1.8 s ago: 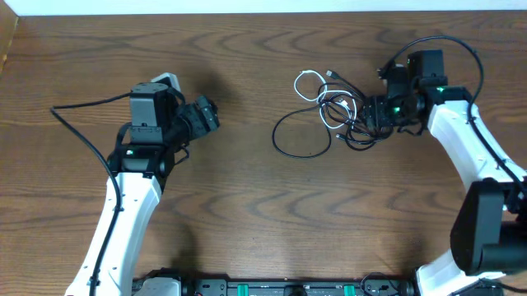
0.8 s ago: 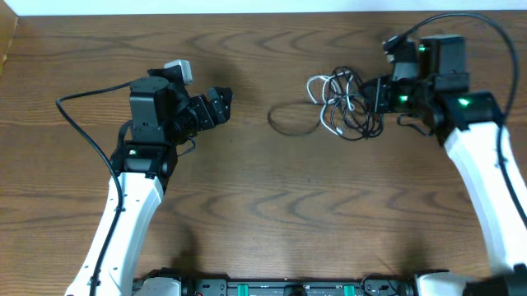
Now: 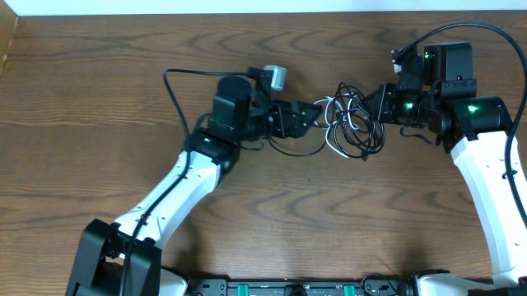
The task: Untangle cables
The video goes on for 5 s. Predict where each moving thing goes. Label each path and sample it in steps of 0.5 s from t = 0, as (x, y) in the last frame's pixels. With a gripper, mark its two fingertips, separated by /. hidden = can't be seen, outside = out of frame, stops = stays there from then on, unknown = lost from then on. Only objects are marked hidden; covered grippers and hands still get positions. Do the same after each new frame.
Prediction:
black cable: (348, 126) (350, 127) (347, 130) (342, 132) (338, 135) (370, 134) (342, 127) (332, 137) (332, 129) (327, 115) (289, 101)
white cable: (338, 120) (339, 120) (338, 123) (337, 128) (336, 135) (369, 127) (334, 113) (327, 125) (328, 117) (319, 102) (280, 89)
robot's left gripper: (303, 99)/(327, 108) (330, 119)/(351, 129) (339, 118)/(346, 121) (293, 95)/(295, 95) (245, 61)/(246, 61) (200, 59)/(201, 59) (251, 73)/(266, 75) (313, 95)/(329, 105) (342, 107)/(360, 119) (331, 95)/(334, 95) (273, 61)/(276, 62)
robot's right gripper: (364, 101)/(364, 101) (365, 104)/(365, 104) (365, 105)/(365, 105) (379, 116)/(379, 116) (396, 126)/(396, 126) (408, 100)/(408, 100) (357, 94)/(357, 94) (360, 94)/(360, 94) (360, 96)/(360, 96) (374, 106)/(374, 106) (426, 110)/(426, 110)

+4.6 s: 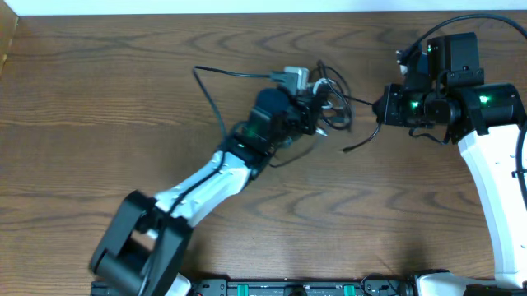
black cable: (326, 113) (286, 102) (278, 123) (277, 142) (276, 147) (279, 137) (274, 109) (242, 95) (264, 108) (278, 123) (289, 126)
white cable: (318, 100) (276, 89) (264, 111) (265, 133) (266, 139) (265, 130) (254, 105) (229, 100) (259, 107) (277, 117) (284, 121)
robot's left gripper: (325, 90)/(328, 91) (271, 62)/(274, 63) (269, 96)/(271, 96) (275, 117)/(277, 118) (276, 119)/(277, 119) (265, 112)/(267, 112) (254, 93)/(256, 93) (218, 78)/(220, 77) (251, 86)/(252, 86) (277, 98)/(279, 98) (278, 99)/(279, 98)
robot's right gripper: (378, 107)/(378, 107) (424, 108)/(424, 108) (334, 93)/(351, 88) (288, 90)/(307, 83) (275, 96)/(289, 93) (296, 92)/(296, 92) (377, 90)/(377, 90) (442, 98)/(442, 98) (354, 87)/(370, 90) (306, 79)/(324, 82) (322, 79)/(322, 79)

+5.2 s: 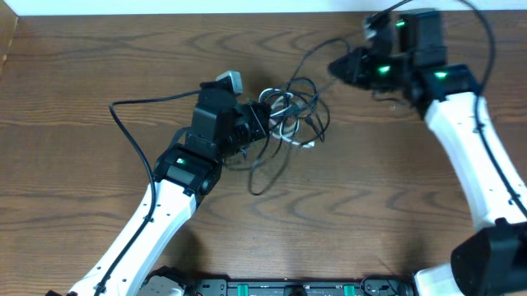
black cable: (290, 118) (279, 120) (277, 120) (277, 120) (278, 119) (280, 117) (281, 115) (284, 102) (285, 99) (287, 94) (285, 92)
white cable: (282, 116) (262, 104) (259, 101) (259, 101) (261, 102) (264, 104) (267, 105) (271, 103) (278, 104) (280, 99) (279, 98)
robot's left gripper: (268, 103)/(272, 102) (244, 105)/(251, 103) (248, 102)/(260, 102) (259, 121)/(282, 125) (267, 118)/(290, 126) (270, 112)/(280, 116) (275, 106)/(277, 107) (274, 90)/(276, 90) (276, 91)/(278, 91) (277, 84)/(278, 83) (278, 84)/(279, 84)
robot's right gripper: (337, 63)/(337, 63) (388, 45)/(388, 45) (348, 75)/(360, 77) (370, 79)/(388, 85) (372, 82)/(392, 88) (370, 89)/(391, 95) (370, 91)/(390, 97) (370, 90)/(390, 96) (353, 92)/(375, 96) (319, 92)/(339, 94) (284, 92)/(297, 94)

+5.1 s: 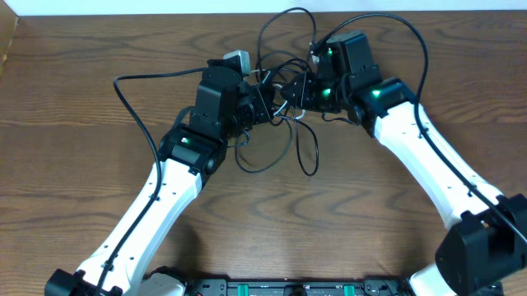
black cable: (285, 92) (282, 96) (276, 99) (265, 105) (267, 97) (272, 94) (265, 89) (268, 91) (323, 116) (315, 115) (315, 115)
white cable: (279, 98) (279, 105) (271, 110) (246, 129) (255, 109) (251, 108) (240, 103) (234, 93) (285, 99) (292, 98) (292, 98)
robot's left gripper: (277, 84)/(278, 84) (270, 83)/(272, 83) (273, 82)/(274, 82) (220, 77)/(222, 76) (215, 70)/(217, 69) (194, 67)/(196, 67) (177, 67)/(179, 66) (129, 39)/(131, 38) (165, 59)/(166, 59) (221, 78)/(222, 78) (221, 89)/(222, 88)
robot's right gripper: (283, 91)/(292, 94) (294, 99)/(294, 99) (317, 104)/(317, 104) (382, 100)/(382, 100) (416, 113)/(416, 113) (497, 100)/(497, 100) (509, 107)/(509, 107) (511, 116)/(511, 116) (519, 123)/(519, 123) (462, 112)/(462, 112) (430, 118)/(430, 118)

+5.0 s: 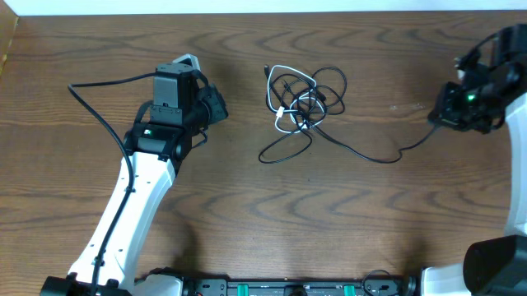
black cable: (315, 115) (315, 115) (315, 115) (315, 115) (315, 115) (319, 112) (325, 107) (331, 102) (337, 116) (340, 128) (336, 132)
white cable: (292, 98) (292, 98) (292, 98) (292, 97) (292, 97) (295, 91) (299, 82) (303, 72) (315, 86) (317, 99) (307, 103)
robot's left gripper: (221, 89)/(222, 88) (221, 98)/(228, 97) (257, 91)/(268, 92) (293, 99)/(306, 100) (310, 109)/(324, 109) (313, 105)/(327, 105) (314, 107)/(318, 107) (318, 88)/(320, 89) (318, 101)/(319, 101) (305, 112)/(306, 112) (305, 117)/(306, 117)
robot's right gripper: (430, 118)/(430, 118) (382, 114)/(423, 123) (421, 106)/(467, 123) (426, 87)/(460, 104) (459, 114)/(504, 137) (469, 115)/(517, 137) (467, 115)/(514, 138) (417, 100)/(456, 112) (351, 90)/(381, 89) (324, 94)/(348, 88) (305, 107)/(329, 93)

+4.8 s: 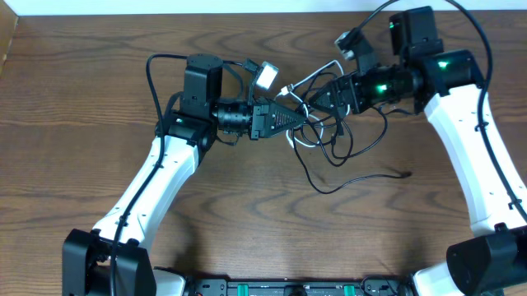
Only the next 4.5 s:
black cable: (339, 134) (331, 130) (327, 128) (328, 128) (289, 138) (286, 124) (292, 148) (294, 155) stops
white cable: (313, 105) (298, 100) (290, 100) (293, 106) (255, 117) (257, 108) (267, 145) (269, 155) stops
robot's left gripper: (305, 116)/(305, 117) (306, 117)/(306, 118) (303, 114)/(304, 115) (306, 119)/(306, 119) (282, 123)/(283, 124) (281, 95)/(282, 95) (263, 142)/(294, 124) (232, 126)/(260, 123) (256, 140)/(269, 136) (262, 144)/(270, 140)
robot's right gripper: (311, 102)/(334, 91) (302, 106)/(324, 91) (286, 90)/(307, 82) (288, 75)/(312, 74) (326, 65)/(346, 72) (312, 79)/(331, 83) (325, 81)/(347, 86) (317, 89)/(341, 92) (321, 93)/(345, 96) (324, 92)/(348, 95)

